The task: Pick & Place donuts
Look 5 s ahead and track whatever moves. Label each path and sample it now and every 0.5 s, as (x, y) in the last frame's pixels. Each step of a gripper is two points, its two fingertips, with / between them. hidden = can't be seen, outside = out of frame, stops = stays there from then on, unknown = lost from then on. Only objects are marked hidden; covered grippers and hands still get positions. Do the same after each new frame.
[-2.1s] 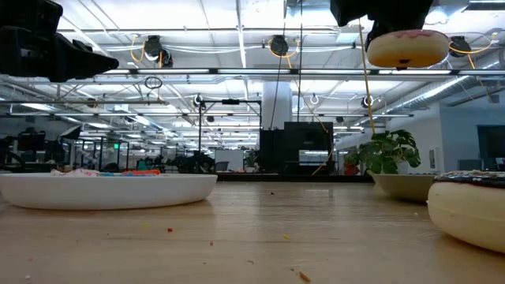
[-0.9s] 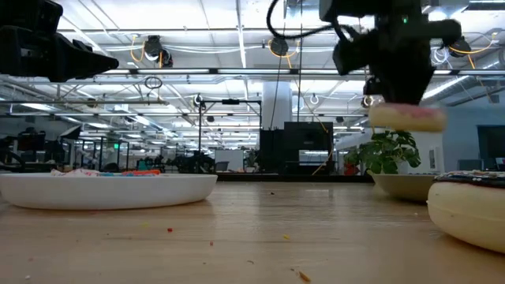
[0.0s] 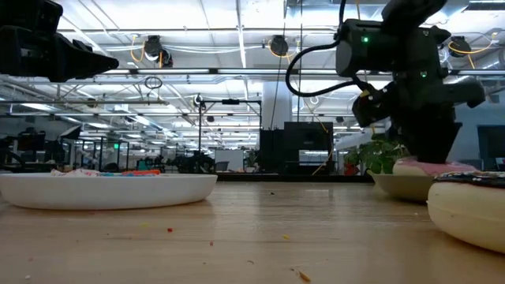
pink frosted donut: (435, 172) (440, 178) stops
robot's right gripper: (416, 174)/(416, 174) (420, 178)/(418, 178) (419, 170)/(411, 171) (415, 131)/(407, 133) (432, 126)/(432, 126) (421, 126)/(420, 126) (425, 122)/(425, 122) (450, 97)/(450, 97) (435, 105)/(435, 105) (431, 119)/(431, 119) (434, 120)/(434, 120)

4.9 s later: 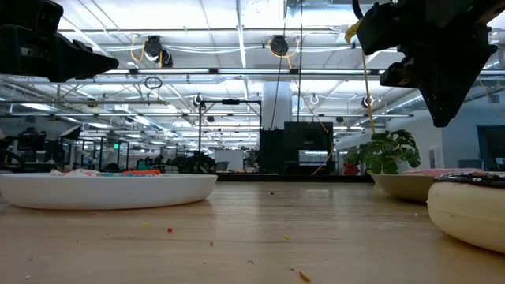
robot's right gripper: (434, 120)/(434, 120) (433, 119)/(433, 119) outside outside outside outside outside outside outside outside outside

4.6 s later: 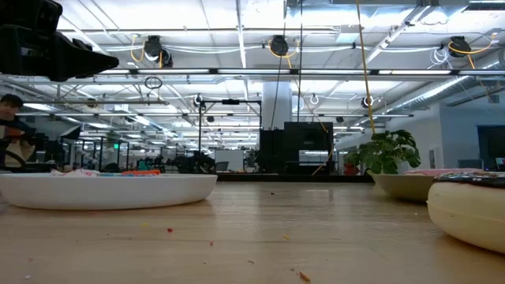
blue frosted donut: hidden hidden hidden hidden (494, 25) (498, 28) (496, 61) (496, 113) (499, 164) stops

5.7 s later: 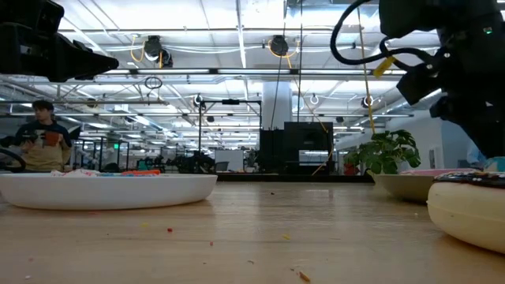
chocolate frosted donut: (483, 210) (483, 210) (483, 210) (483, 210) (483, 210) (483, 210) (483, 210) (483, 210) (483, 208) (475, 193) (485, 134)
robot's right gripper: outside/(484, 155) (438, 80)/(423, 87) (400, 24)/(396, 28) (424, 54)/(424, 54) (432, 42)/(432, 42) (494, 108)/(428, 124) outside/(442, 186) (499, 189)/(412, 186) outside/(446, 238) (481, 234)/(459, 231) (451, 164)/(441, 165)

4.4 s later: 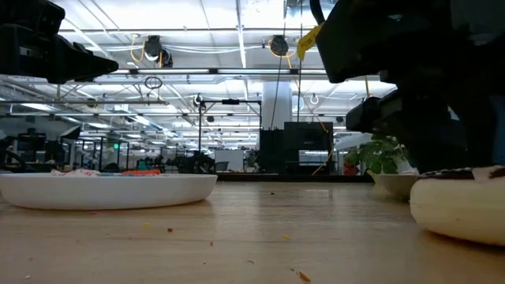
chocolate frosted donut: (473, 204) (483, 145) (493, 87) (500, 39) hidden hidden (432, 9) (464, 115) (471, 164) (471, 164) (472, 159)
robot's right gripper: (497, 244)/(456, 236) (454, 167)/(442, 168) (449, 163)/(443, 164) outside outside outside (401, 0)/(401, 2) (440, 114)/(440, 115) (455, 174)/(454, 174) (456, 162)/(450, 162) (459, 160)/(450, 159)

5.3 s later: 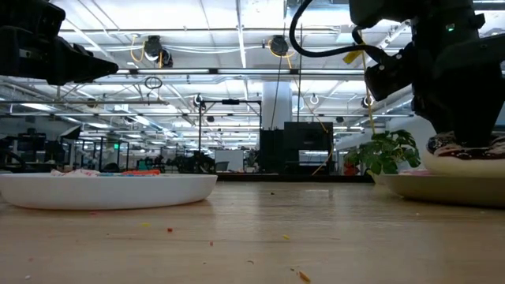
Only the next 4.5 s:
chocolate frosted donut: (472, 156) (475, 167) stops
robot's left gripper: (119, 66)/(116, 65) (119, 66)/(116, 65) (119, 63)/(116, 62) (123, 63)/(122, 63) (124, 57)/(122, 56) (123, 48)/(123, 48) (121, 40)/(120, 40) (123, 46)/(123, 46) (128, 66)/(128, 66) (129, 74)/(127, 73)
robot's right gripper: (459, 156)/(448, 156) (462, 141)/(449, 144) (394, 47)/(384, 61) outside (391, 27)/(389, 28) (410, 27)/(410, 27) (417, 36)/(417, 36) (399, 54)/(399, 54) stops

